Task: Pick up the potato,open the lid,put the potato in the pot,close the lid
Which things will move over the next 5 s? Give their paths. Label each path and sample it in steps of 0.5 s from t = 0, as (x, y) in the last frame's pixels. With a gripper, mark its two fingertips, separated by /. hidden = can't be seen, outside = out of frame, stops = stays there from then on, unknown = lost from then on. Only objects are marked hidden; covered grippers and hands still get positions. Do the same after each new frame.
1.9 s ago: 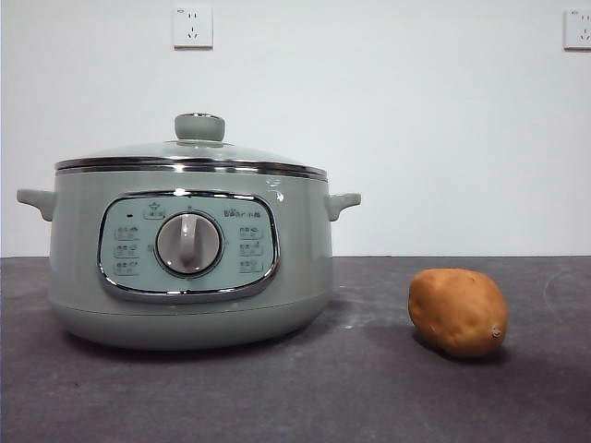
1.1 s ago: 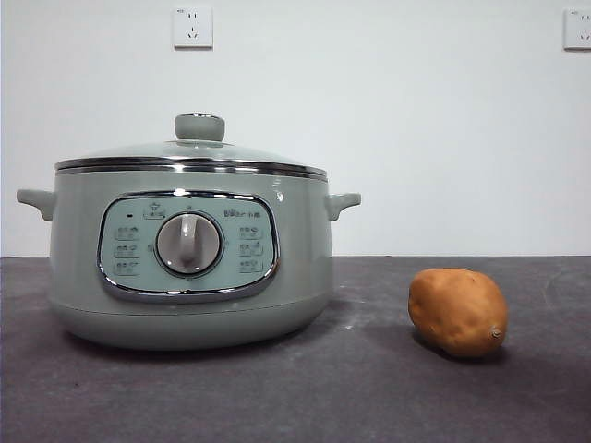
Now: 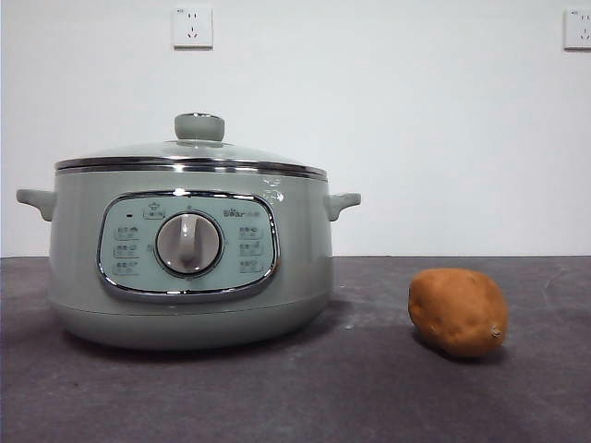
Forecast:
brown potato: (458, 313) (458, 313) (458, 313) (458, 313) (463, 305) (481, 273) (494, 215) (498, 217) (489, 200) (369, 68) (236, 130)
glass pot lid with knob: (191, 152) (191, 152) (191, 152) (191, 152) (191, 152) (191, 152) (191, 152) (191, 152) (181, 134) hidden hidden
left gripper: outside outside (26, 6)/(0, 60) (26, 6)/(0, 60) (30, 9)/(0, 62) (50, 19)/(4, 72) (190, 65)/(139, 87) (224, 125)/(171, 130) (223, 111)/(169, 112) outside outside
right gripper: outside (551, 78)/(589, 138) (482, 81)/(560, 143) (400, 194)/(493, 214) (412, 306)/(506, 299) (444, 275)/(525, 265) (455, 216)/(541, 209) (458, 219)/(546, 211) (451, 201)/(536, 194) (335, 61)/(407, 80) (208, 124)/(268, 137)

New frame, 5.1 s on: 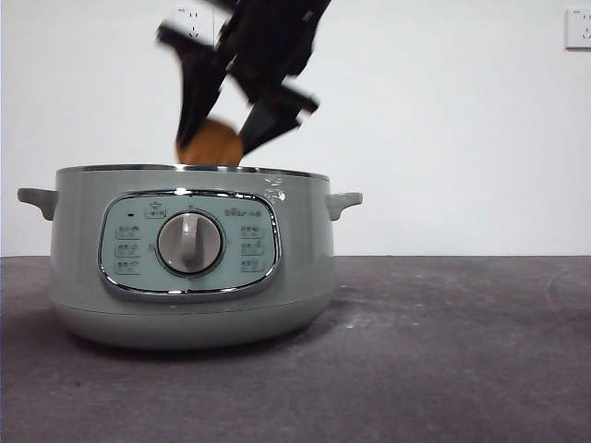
glass pot lid with knob: hidden hidden hidden (92, 3) (163, 126) (188, 142) (194, 152) stops
left gripper: outside outside outside outside (211, 103)/(156, 101) (233, 126)/(178, 122) (236, 139)/(181, 138) (237, 138)/(176, 140) outside outside outside
right gripper: (182, 145)/(240, 155) (174, 224)/(238, 231) (172, 204)/(254, 213) (306, 4)/(382, 6) outside outside outside outside outside outside (486, 29)/(589, 79)

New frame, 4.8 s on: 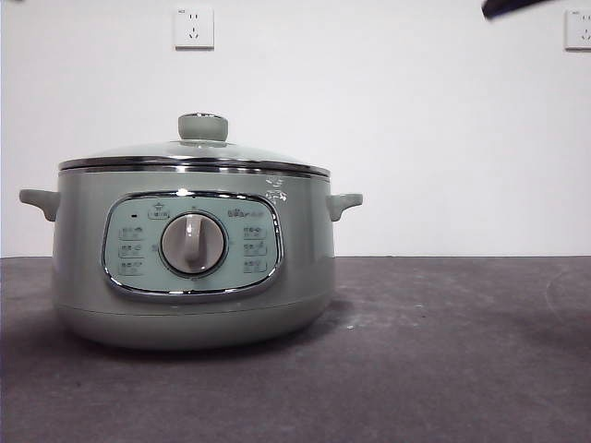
right gripper: (486, 13)/(589, 60) (487, 48)/(589, 102) (487, 48)/(589, 102) (488, 48)/(589, 102) (488, 48)/(589, 102) (509, 42)/(589, 97) outside outside outside outside outside

